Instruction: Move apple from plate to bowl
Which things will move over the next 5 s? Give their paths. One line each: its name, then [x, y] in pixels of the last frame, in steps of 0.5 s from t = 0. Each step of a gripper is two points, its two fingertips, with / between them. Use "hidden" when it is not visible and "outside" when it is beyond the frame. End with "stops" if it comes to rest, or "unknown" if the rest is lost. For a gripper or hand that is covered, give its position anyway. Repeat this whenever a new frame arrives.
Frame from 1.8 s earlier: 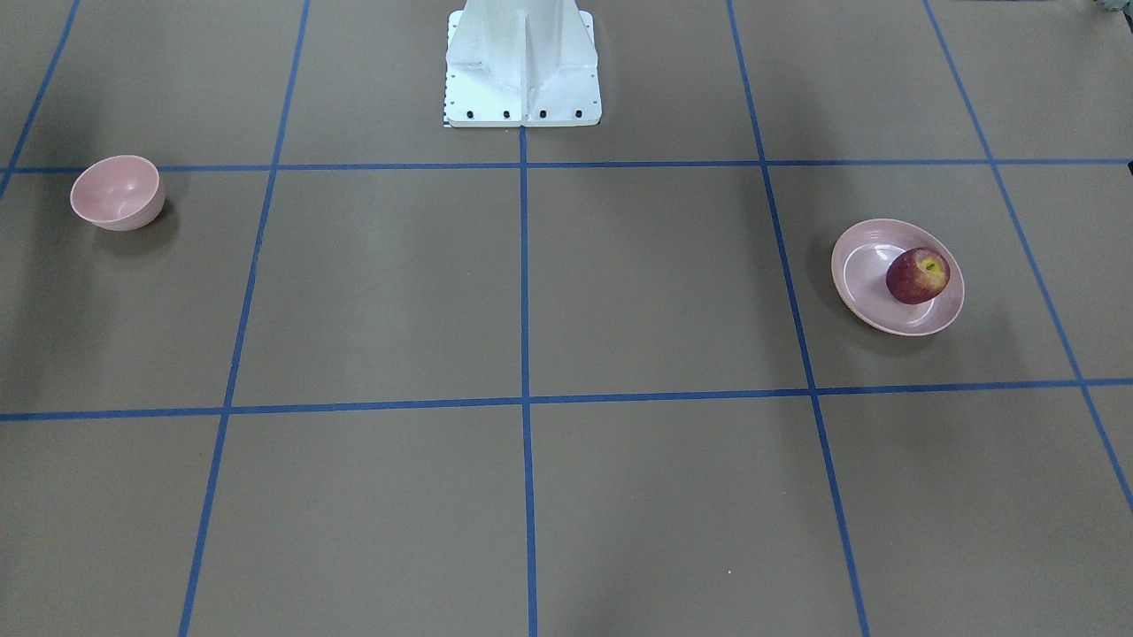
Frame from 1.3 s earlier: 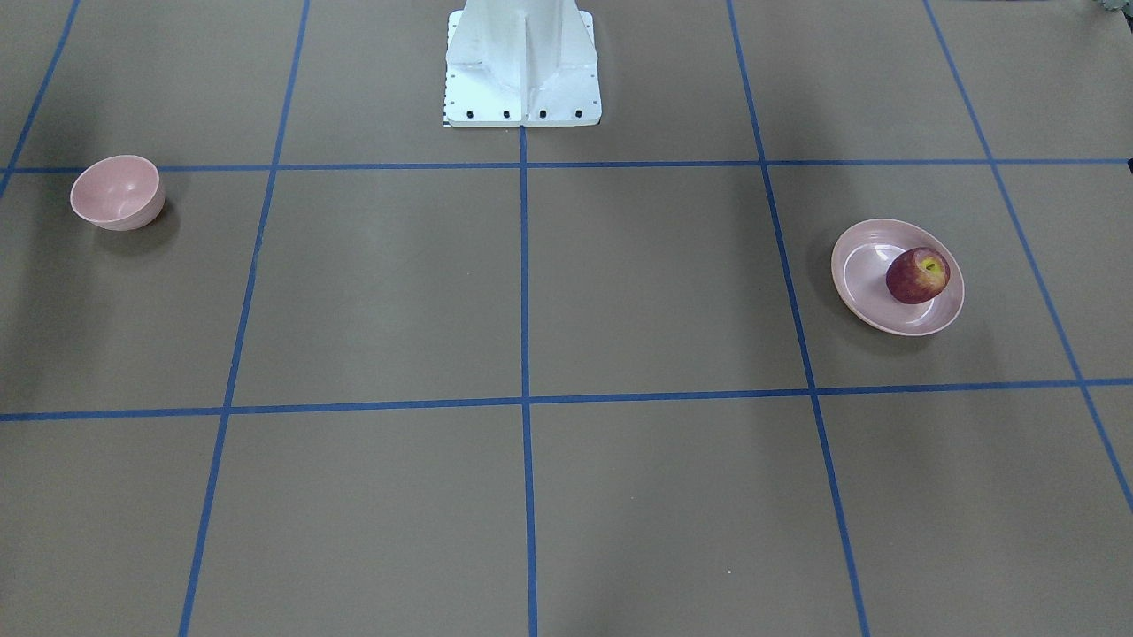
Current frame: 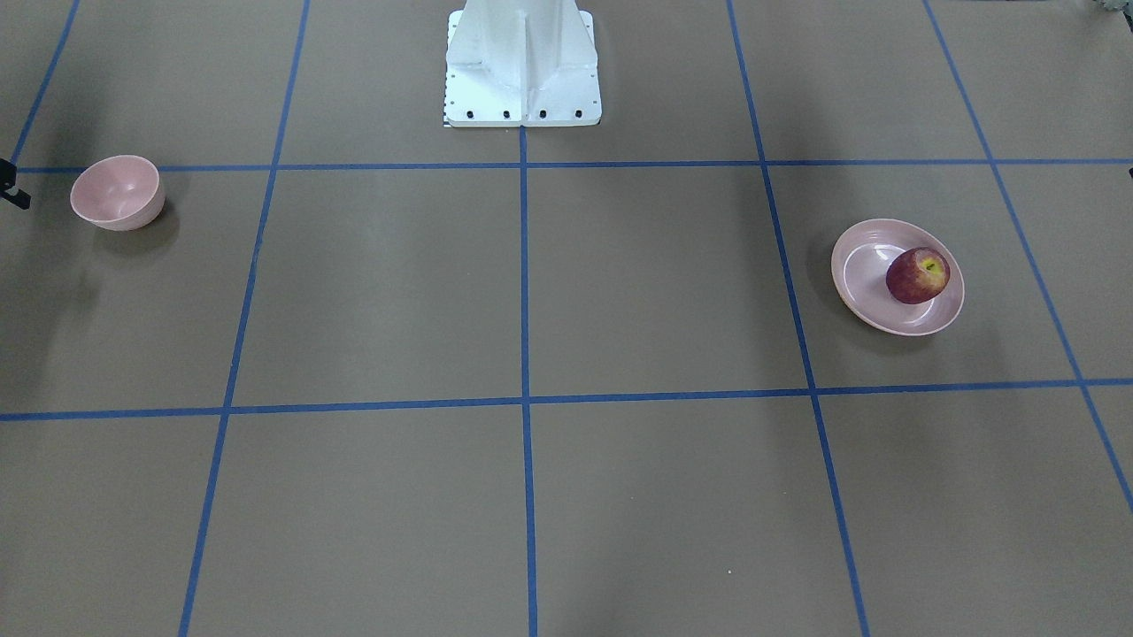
small pink bowl: [119, 193] [121, 192] [123, 191] [126, 195] [134, 202] [235, 244] [337, 285] [424, 321] [463, 340] [502, 359] [502, 364]
robot's left gripper: outside outside outside outside outside outside outside outside outside/[1094, 215] [1105, 243]/[1041, 242] [1022, 256]/[961, 261]
robot's right gripper: [33, 212]/outside [102, 201]/[45, 221] [134, 209]/[87, 224] [111, 206]/[108, 207] [100, 220]/[97, 220] [181, 278]/[178, 279] [329, 316]/[326, 317] [382, 346]/[380, 347] [435, 376]/[433, 377] [466, 372]/[463, 372] [482, 366]/[459, 367]

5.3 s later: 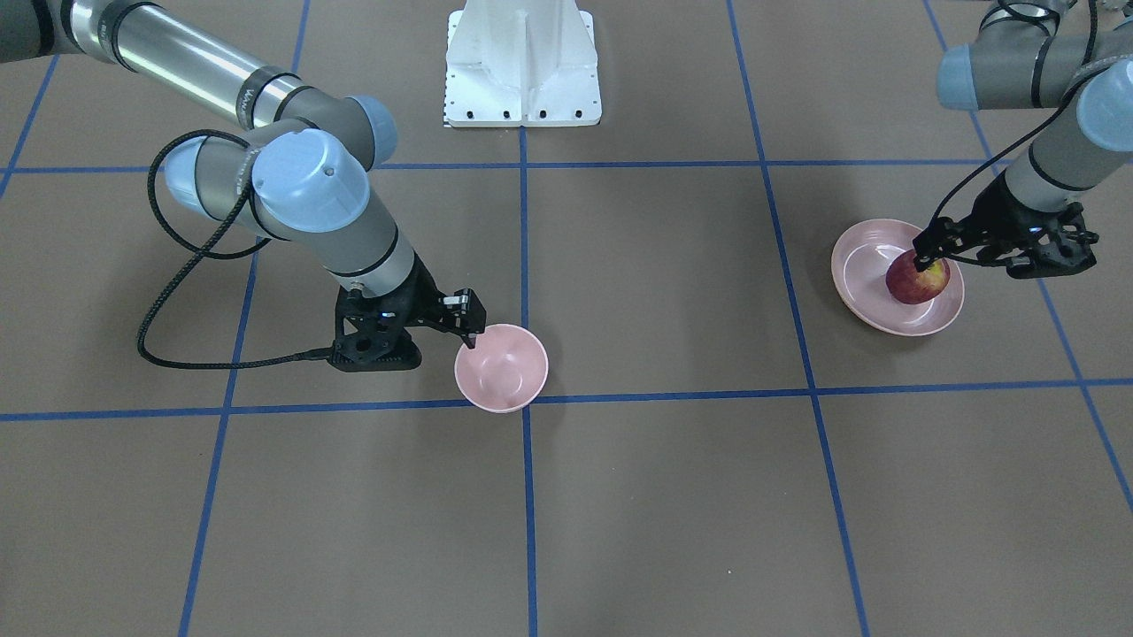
red apple: [917, 276] [913, 277] [909, 277] [895, 277] [830, 274] [703, 307] [575, 339] [513, 356] [509, 359] stops
robot's left gripper: [979, 262]/[920, 267] [963, 271]/[905, 275] [954, 278]/[898, 281] [927, 280]/[880, 282] [855, 275]/[808, 278] [688, 283]/[636, 288] [571, 329]/[513, 338] [545, 361]/[488, 371] [534, 357]/[479, 365] stops
robot's right gripper: [475, 352]/[418, 354] [410, 325]/[343, 329] [395, 322]/[328, 326] [386, 324]/[320, 327] [267, 326]/[200, 329] [76, 321]/[1, 333] [11, 301]/outside stops

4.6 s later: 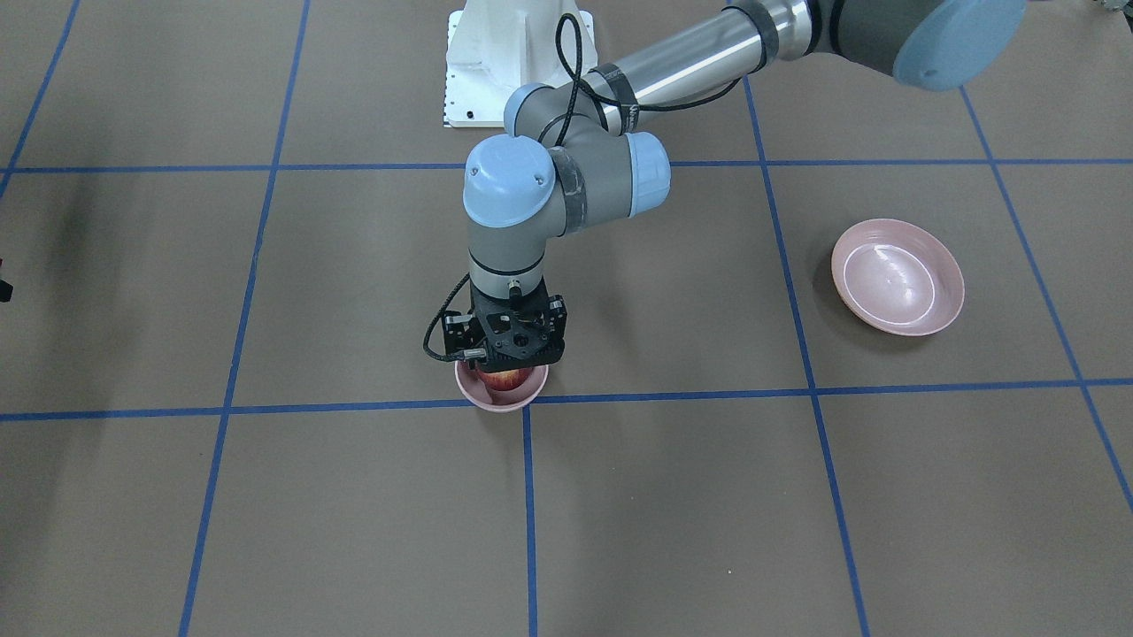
robot's left gripper: [533, 354]/[475, 363] [548, 354]/[480, 363] [719, 307]/[655, 305] [963, 273]/[895, 259] outside/[1083, 248] outside/[1099, 236] outside/[1095, 229] outside/[1112, 212] outside stops
robot's right gripper: [8, 300]/outside [7, 302]/outside outside outside outside outside outside outside outside outside outside

